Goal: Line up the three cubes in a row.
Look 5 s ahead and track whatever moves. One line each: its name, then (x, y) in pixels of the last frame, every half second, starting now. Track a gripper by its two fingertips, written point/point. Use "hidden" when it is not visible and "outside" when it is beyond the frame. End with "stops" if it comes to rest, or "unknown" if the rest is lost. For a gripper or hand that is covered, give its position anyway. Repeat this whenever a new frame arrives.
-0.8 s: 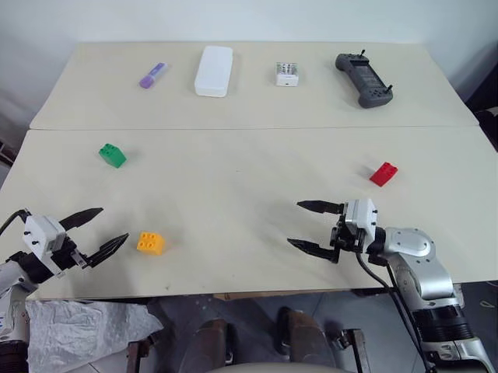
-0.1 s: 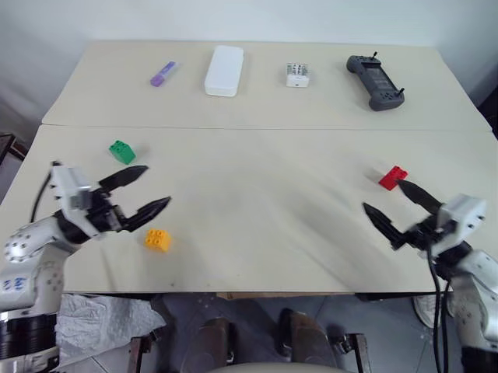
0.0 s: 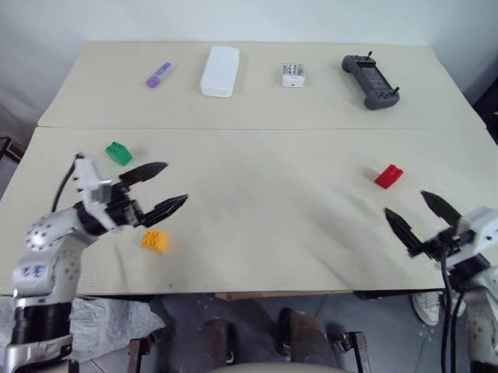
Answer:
red cube: (388, 176) (377, 171) (380, 172) (328, 183) (287, 193) (287, 196) (291, 195) stops
green cube: (118, 153) (108, 159) (109, 158) (110, 157) (109, 157) (107, 158) (115, 155) (114, 155) (132, 159) (181, 167) (230, 174)
left gripper: (168, 164)/(188, 195) (197, 171)/(211, 206) (199, 180)/(212, 217) (196, 188)/(207, 227) (191, 195)/(202, 235) (119, 193)/(144, 223) (33, 229)/(73, 235) (60, 182)/(96, 185) (108, 157)/(135, 164) (165, 161)/(180, 174) (221, 166)/(224, 183)
right gripper: (421, 191)/(384, 208) (416, 169)/(385, 187) (384, 169)/(363, 184) (330, 178)/(320, 194) (286, 186)/(285, 204) (300, 158)/(298, 190) (306, 176)/(300, 212) (312, 175)/(302, 212) (323, 181)/(310, 218) (339, 193)/(327, 230) (356, 205)/(343, 242)

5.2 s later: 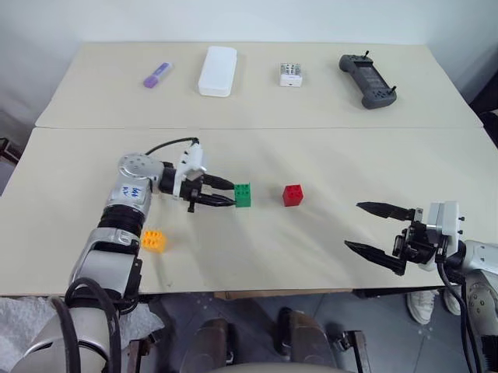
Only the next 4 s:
yellow cube: (153, 241) (158, 239) (151, 242) (152, 241) (154, 240) (166, 224) (184, 203) (192, 198) (200, 194)
left gripper: (235, 186)/(237, 203) (235, 181)/(237, 201) (194, 159)/(199, 193) (143, 199)/(158, 231) (122, 220)/(141, 253) (153, 210)/(164, 235) (183, 192)/(189, 213) (194, 185)/(197, 210) (205, 178)/(205, 207)
right gripper: (356, 204)/(344, 242) (350, 206)/(339, 244) (331, 204)/(322, 243) (304, 202)/(300, 245) (289, 205)/(290, 250) (308, 204)/(305, 247) (327, 201)/(320, 241) (331, 203)/(322, 242) (335, 205)/(324, 243)

